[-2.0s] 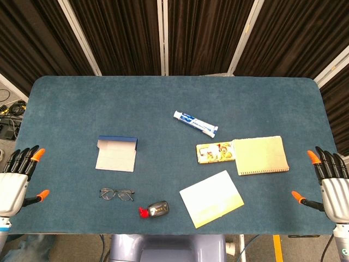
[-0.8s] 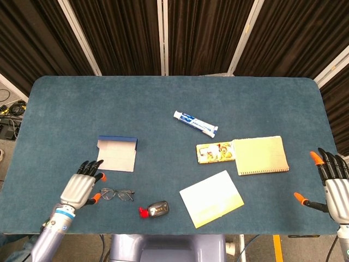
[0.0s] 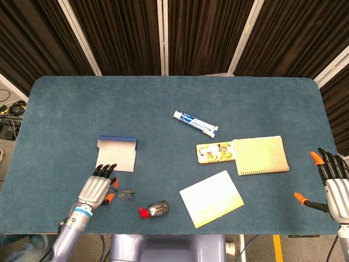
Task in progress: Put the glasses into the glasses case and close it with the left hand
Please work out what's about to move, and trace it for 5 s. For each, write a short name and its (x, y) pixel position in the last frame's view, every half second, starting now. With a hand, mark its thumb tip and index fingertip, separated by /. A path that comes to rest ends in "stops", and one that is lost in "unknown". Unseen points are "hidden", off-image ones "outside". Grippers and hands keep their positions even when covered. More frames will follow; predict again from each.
thin-framed glasses: (117, 194) (117, 194) (116, 195) (116, 187) (115, 167) (115, 151) (117, 149) (119, 150) (119, 149) (119, 148) (119, 146)
left robot hand: (113, 194)/(116, 186) (115, 194)/(117, 188) (116, 194)/(117, 190) (116, 186)/(117, 184) (115, 168)/(116, 166) (115, 151)/(116, 149) (116, 149)/(118, 142) (116, 154)/(122, 123) (119, 153)/(126, 121) (121, 148)/(127, 117) (120, 144)/(125, 113)
right robot hand: (295, 193)/(311, 152) (294, 194)/(310, 153) (293, 194)/(309, 153) (292, 195)/(307, 153) (291, 194)/(305, 153) (295, 191)/(310, 151) (300, 190)/(317, 151) stops

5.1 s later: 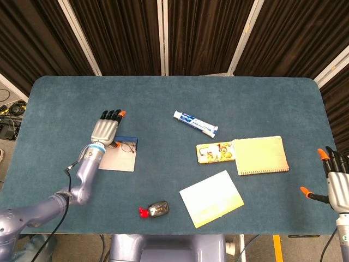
thin-framed glasses: (119, 146) (119, 146) (119, 146) (119, 146) (119, 146) (119, 146) (119, 145) (120, 144) (121, 142) (120, 144) (116, 159)
blue folding glasses case: (117, 153) (117, 153) (117, 153) (117, 153) (117, 153) (117, 153) (117, 153) (117, 150) (119, 145) (118, 146) (115, 160)
left robot hand: (120, 143)/(125, 112) (116, 157)/(124, 123) (106, 169)/(114, 145) (111, 171)/(117, 155) (112, 171)/(119, 156) (113, 171)/(119, 157) (113, 170)/(118, 157) (112, 166)/(117, 154) (112, 157)/(116, 148) (111, 158)/(112, 154) (104, 168)/(106, 166)

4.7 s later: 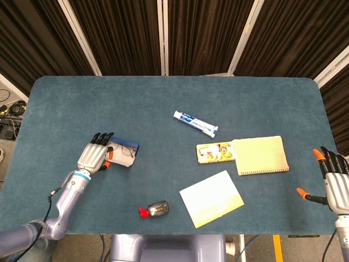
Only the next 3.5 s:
thin-framed glasses: (119, 148) (114, 166) hidden hidden hidden hidden hidden hidden
blue folding glasses case: (118, 151) (113, 166) stops
left robot hand: (109, 162)/(111, 158) (100, 173)/(103, 170) (108, 165)/(110, 160) (109, 170)/(116, 150) (111, 174)/(121, 145) (112, 173)/(120, 154) (106, 171)/(113, 142) (97, 165)/(103, 129)

